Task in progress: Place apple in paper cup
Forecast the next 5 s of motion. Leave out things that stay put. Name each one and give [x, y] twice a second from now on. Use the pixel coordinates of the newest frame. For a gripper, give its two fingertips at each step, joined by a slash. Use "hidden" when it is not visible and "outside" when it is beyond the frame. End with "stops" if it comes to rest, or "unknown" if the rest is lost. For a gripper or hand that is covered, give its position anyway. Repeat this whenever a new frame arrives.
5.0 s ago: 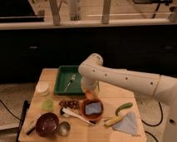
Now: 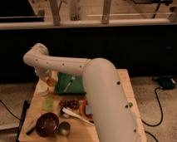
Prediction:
red apple: [51, 82] [51, 82] [51, 81] [50, 80] [50, 80] [50, 79] [49, 79] [49, 78] [48, 78] [45, 78] [43, 80]
robot's right gripper: [49, 83]/[47, 83] [50, 82]/[45, 82] [50, 82]/[44, 82] [50, 82]/[44, 81] [51, 81]/[43, 81] [51, 80]/[43, 80] [51, 80]/[43, 80] [48, 79]/[46, 79] [46, 78]/[45, 78] [43, 79]/[42, 79] [42, 81]/[35, 82]

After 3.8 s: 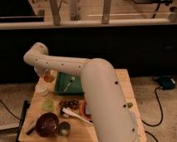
red apple: [49, 78] [46, 78] [44, 79] [41, 81] [40, 84] [42, 88] stops
robot's right gripper: [47, 79]/[46, 79] [44, 78]/[43, 78] [41, 80]/[39, 81] [44, 82]/[30, 84] [46, 81]/[26, 84] stops

